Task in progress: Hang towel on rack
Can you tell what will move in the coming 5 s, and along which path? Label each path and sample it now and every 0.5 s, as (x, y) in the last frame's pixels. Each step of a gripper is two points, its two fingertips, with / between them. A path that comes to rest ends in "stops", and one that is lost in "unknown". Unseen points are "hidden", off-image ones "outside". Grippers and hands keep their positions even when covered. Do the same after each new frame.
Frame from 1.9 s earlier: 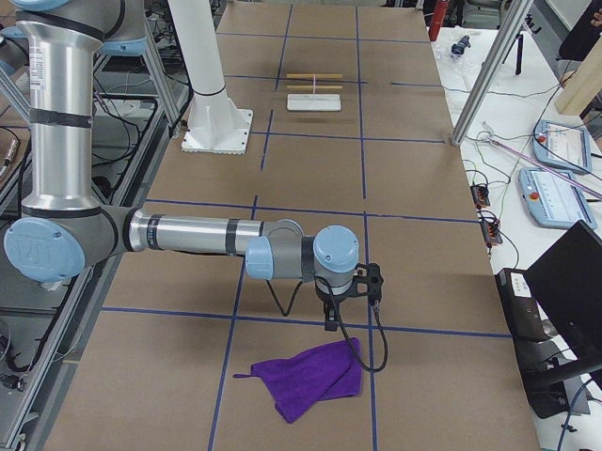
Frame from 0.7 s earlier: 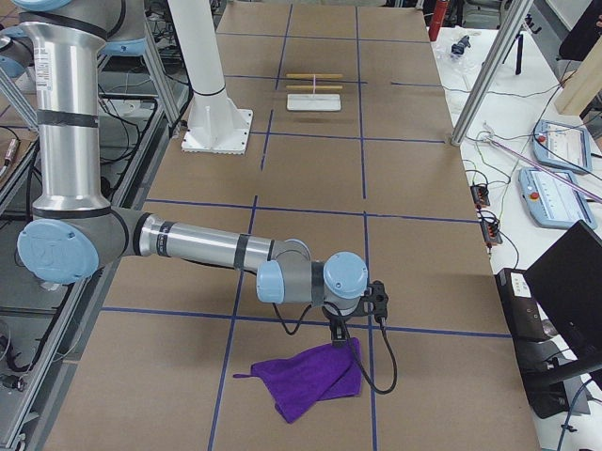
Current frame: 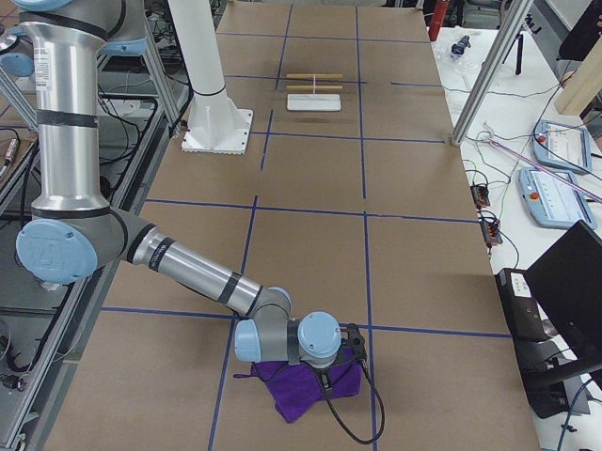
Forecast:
purple towel: (309, 378) (309, 378) (309, 378) (309, 378) (309, 378) (309, 378) (310, 373) (334, 356) (364, 289) (377, 222) (366, 172)
robot's left gripper: outside outside outside outside outside outside outside outside outside outside outside/(371, 4)
robot's right gripper: (316, 348)/(324, 382) (307, 357)/(315, 391) (305, 364)/(315, 397) (304, 365)/(315, 398) (303, 365)/(313, 398) (304, 371)/(311, 393) (309, 378)/(310, 381) (331, 354)/(332, 355) (365, 286)/(366, 287) (390, 196)/(390, 198) (384, 139)/(385, 140)

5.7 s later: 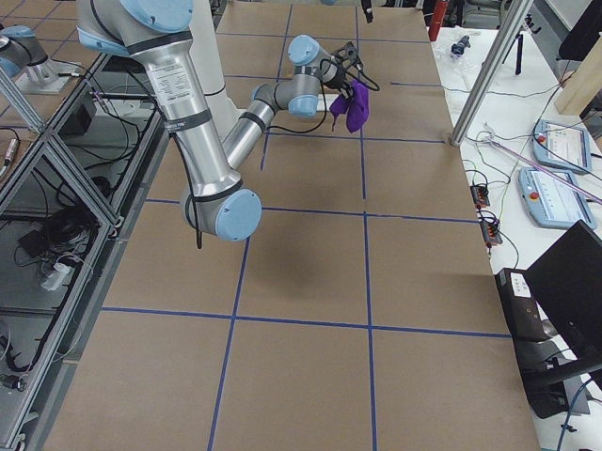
purple towel: (351, 104) (345, 95) (339, 89) (332, 85) (330, 83) (328, 81) (329, 82) stops
robot's left gripper: (370, 24)/(371, 22) (353, 46)/(359, 38) (341, 65)/(349, 55) (340, 68)/(348, 59) (342, 71)/(350, 61) (344, 72)/(349, 65) (344, 72)/(349, 66) (342, 74)/(347, 68) (340, 75)/(345, 69) stops
robot's right gripper: (353, 91)/(353, 92) (343, 77)/(344, 78) (338, 73)/(339, 74) (332, 69)/(333, 70) (327, 65)/(328, 66) stops

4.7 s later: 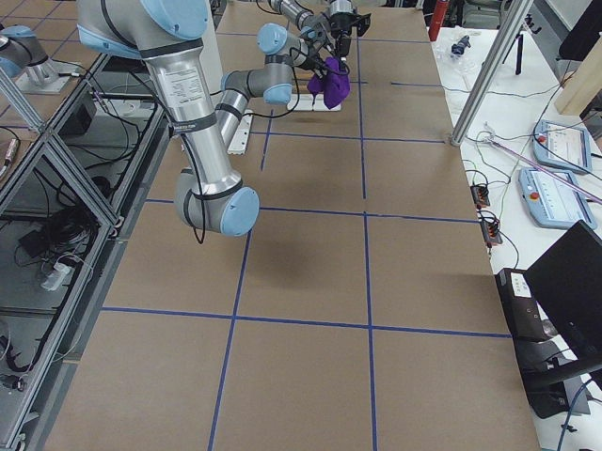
purple towel: (331, 83) (333, 87) (334, 91) (334, 91) (336, 86) (337, 85) (328, 89) (316, 91) (313, 89) (314, 86) (315, 82)
robot's left gripper: (342, 73)/(342, 73) (342, 73)/(342, 72) (342, 72)/(342, 72) (342, 72)/(342, 72) (345, 65)/(345, 65) (347, 62)/(347, 61) (338, 68)/(338, 67) (323, 72)/(324, 72) (319, 63)/(319, 62) (319, 57)/(319, 57) (319, 57)/(319, 57)
robot's right gripper: (327, 67)/(328, 68) (326, 67)/(326, 69) (320, 61)/(329, 78) (315, 65)/(326, 87) (310, 93)/(319, 114) (326, 129)/(329, 152) (341, 169)/(345, 192) (339, 198)/(345, 220) (338, 203)/(343, 226) stops

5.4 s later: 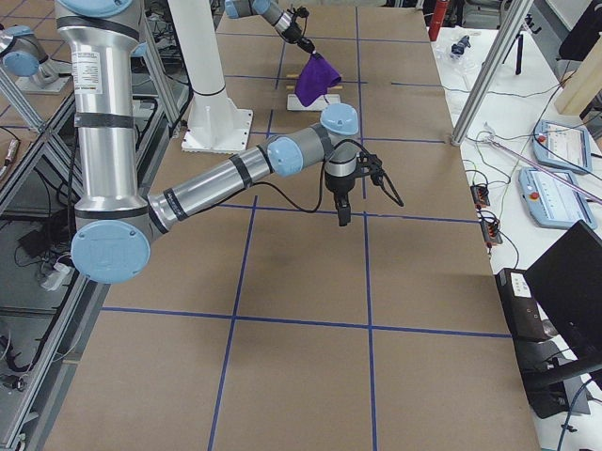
robot's left gripper: (318, 58)/(318, 58) (317, 60)/(318, 60) (314, 59)/(319, 61) (315, 55)/(319, 59) (329, 40)/(329, 47) (343, 18)/(340, 27) outside/(344, 9) outside outside stops
robot's right gripper: (338, 201)/(343, 225) (338, 201)/(343, 225) (338, 203)/(343, 227) (338, 217)/(344, 242) (334, 255)/(342, 285) (332, 281)/(340, 314) (330, 283)/(337, 317) (323, 289)/(328, 323) (321, 291)/(325, 326) (320, 297)/(322, 332) (325, 292)/(324, 327)

